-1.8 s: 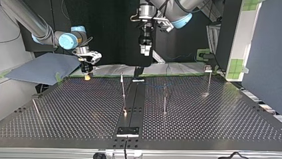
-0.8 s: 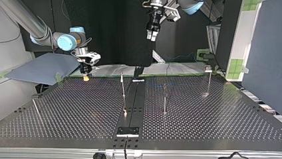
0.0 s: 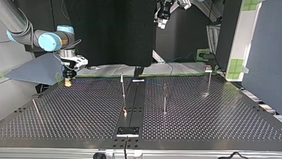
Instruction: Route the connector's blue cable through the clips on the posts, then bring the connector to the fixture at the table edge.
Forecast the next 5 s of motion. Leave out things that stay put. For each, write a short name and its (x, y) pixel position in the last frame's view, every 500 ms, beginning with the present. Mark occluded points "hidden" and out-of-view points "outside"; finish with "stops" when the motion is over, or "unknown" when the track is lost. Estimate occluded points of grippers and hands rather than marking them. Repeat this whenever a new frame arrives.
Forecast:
thin blue cable with connector: (137, 79) (129, 77) (126, 76) (124, 76) stops
robot's right gripper: (70, 83) (48, 87) (35, 87) (36, 85) (27, 88) (30, 90) (37, 91) (38, 91) (38, 92) stops

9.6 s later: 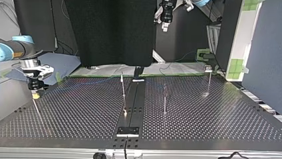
robot's right gripper: (39, 95) (39, 95) (39, 96) (39, 96) (38, 96) (37, 96) (33, 95) (30, 95) (26, 92) (27, 86) (25, 85)

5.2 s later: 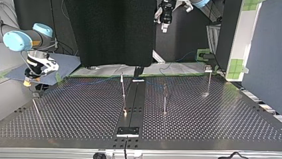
robot's left gripper: (164, 30) (163, 31) (163, 36) (168, 36) (167, 38) (169, 41) (168, 42) (171, 42) stops
robot's right gripper: (32, 82) (47, 79) (70, 81) (85, 75) (101, 65) (117, 56) (131, 49) (126, 48) (123, 49) stops

